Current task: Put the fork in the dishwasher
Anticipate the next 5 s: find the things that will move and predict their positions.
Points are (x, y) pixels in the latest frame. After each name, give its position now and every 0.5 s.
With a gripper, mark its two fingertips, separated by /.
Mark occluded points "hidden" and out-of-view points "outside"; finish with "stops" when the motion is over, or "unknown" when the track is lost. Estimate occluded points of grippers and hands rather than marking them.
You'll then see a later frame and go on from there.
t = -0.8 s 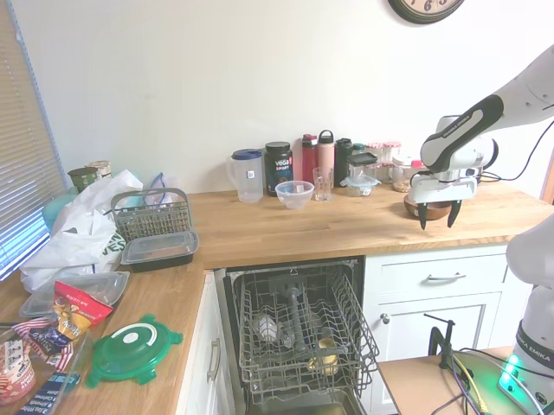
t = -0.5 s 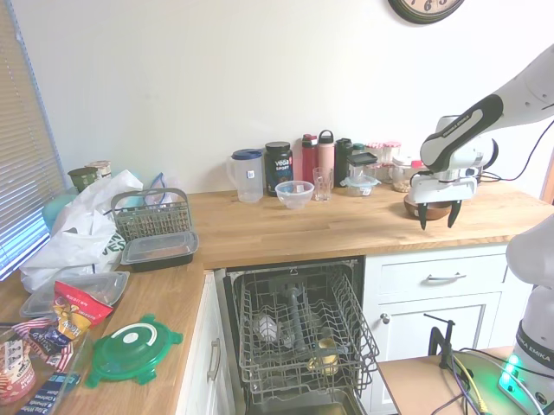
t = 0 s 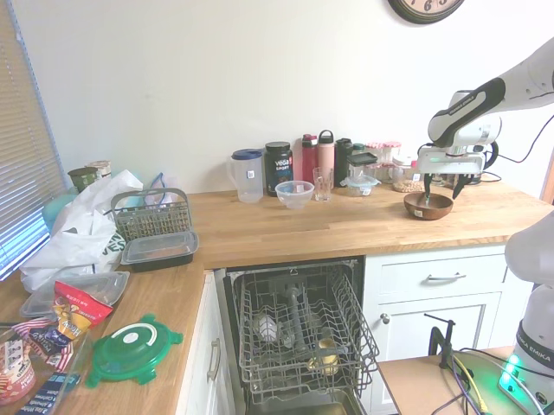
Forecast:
silver metal fork: (428, 194) (428, 194) (428, 194) (428, 194) (428, 194) (433, 189) (443, 180) (432, 195) (412, 227) (390, 271) (380, 286)
white robot gripper with black fingers: (427, 198)/(454, 199) (423, 196)/(448, 198) (419, 194)/(443, 197) (419, 194)/(437, 196) (423, 198)/(433, 199) (431, 194)/(437, 195) (441, 183)/(446, 184) (430, 194)/(435, 194) (409, 222)/(413, 221) (386, 264)/(390, 262) (366, 290)/(370, 287)

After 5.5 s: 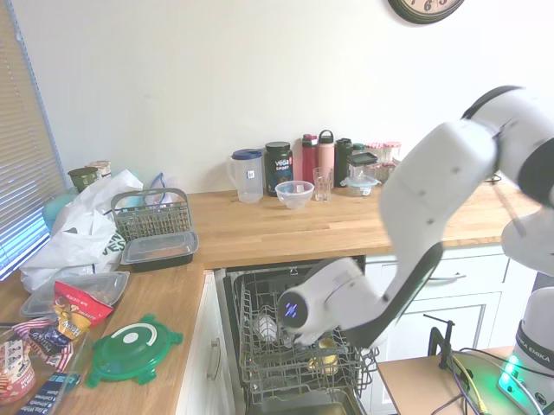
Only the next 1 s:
white robot gripper with black fingers: (335, 328)/(339, 325) (293, 333)/(299, 330) (283, 322)/(301, 317)

